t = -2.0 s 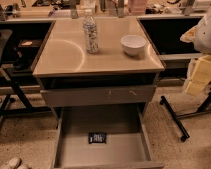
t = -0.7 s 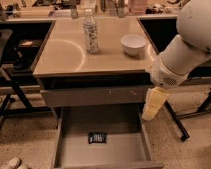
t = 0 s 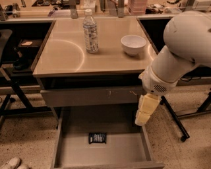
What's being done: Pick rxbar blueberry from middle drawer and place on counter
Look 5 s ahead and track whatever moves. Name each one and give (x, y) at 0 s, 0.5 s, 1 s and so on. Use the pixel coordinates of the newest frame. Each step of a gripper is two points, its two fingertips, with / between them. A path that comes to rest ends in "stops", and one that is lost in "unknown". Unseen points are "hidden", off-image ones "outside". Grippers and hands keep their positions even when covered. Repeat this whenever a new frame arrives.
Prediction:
robot gripper with yellow fingers: (138, 124)/(139, 77) (126, 129)/(128, 85) (114, 134)/(118, 93) (110, 136)/(115, 98) (106, 138)/(112, 103) (104, 141)/(109, 109) (101, 144)/(105, 114) (98, 148)/(102, 119) (98, 149)/(102, 120) (96, 154)/(100, 127) (95, 156)/(99, 131)

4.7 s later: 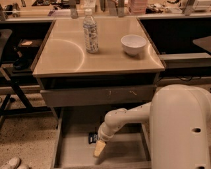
dark blue rxbar blueberry bar: (98, 138) (98, 138) (95, 142) (95, 144) (94, 144) (94, 143) (94, 142) (93, 144) stops
robot gripper with yellow fingers: (96, 157)/(100, 130) (95, 156)/(99, 131) (96, 151)/(98, 138) (96, 149)/(98, 140) (95, 148)/(97, 140) (96, 146)/(98, 138) (99, 138)/(100, 133) (102, 132)/(102, 129) (101, 133)/(102, 127) (101, 135)/(103, 125) (100, 136)/(103, 122)

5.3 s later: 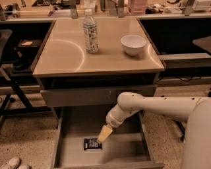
robot gripper with yellow fingers: (99, 142)/(107, 116) (98, 145)/(106, 116) (96, 150)/(103, 121) (93, 153)/(99, 125) (92, 157)/(96, 127) (91, 160)/(95, 129) (91, 161)/(95, 129) (93, 162)/(96, 131) (93, 162)/(96, 132) (93, 161)/(96, 132) (91, 157)/(93, 134)

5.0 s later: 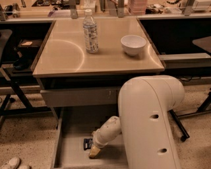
dark blue rxbar blueberry bar: (93, 144) (93, 144) (93, 144) (93, 145) (93, 147) (93, 144) (94, 135) (95, 132) (93, 130) (87, 122) (84, 117)
robot gripper with yellow fingers: (91, 157)/(93, 134) (91, 157)/(93, 134) (91, 157)/(93, 135) (92, 153)/(93, 139) (92, 152)/(94, 142) (93, 149)/(94, 139) (93, 140)/(94, 130) (94, 136)/(96, 126) (92, 134)/(93, 124) (85, 128)/(87, 117) (82, 123)/(84, 111)

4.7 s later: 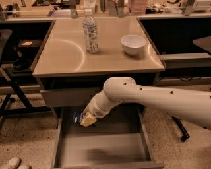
dark blue rxbar blueberry bar: (84, 119) (84, 116) (82, 109) (79, 93) (76, 74) (73, 59) (66, 56) (60, 53) (57, 54) (58, 56) (58, 57)
robot gripper with yellow fingers: (82, 125)/(84, 113) (82, 122)/(84, 110) (80, 115)/(82, 102) (77, 100)/(79, 87) (75, 81)/(77, 68) (72, 65)/(73, 54) (65, 62)/(67, 50) (59, 58)/(61, 47) (55, 59)/(58, 48) (56, 61)/(59, 51) (56, 62)/(59, 52)

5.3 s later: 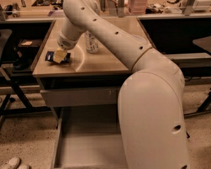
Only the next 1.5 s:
robot gripper with yellow fingers: (56, 62)/(58, 52) (56, 63)/(59, 50) (55, 65)/(60, 46) (54, 66)/(60, 39)

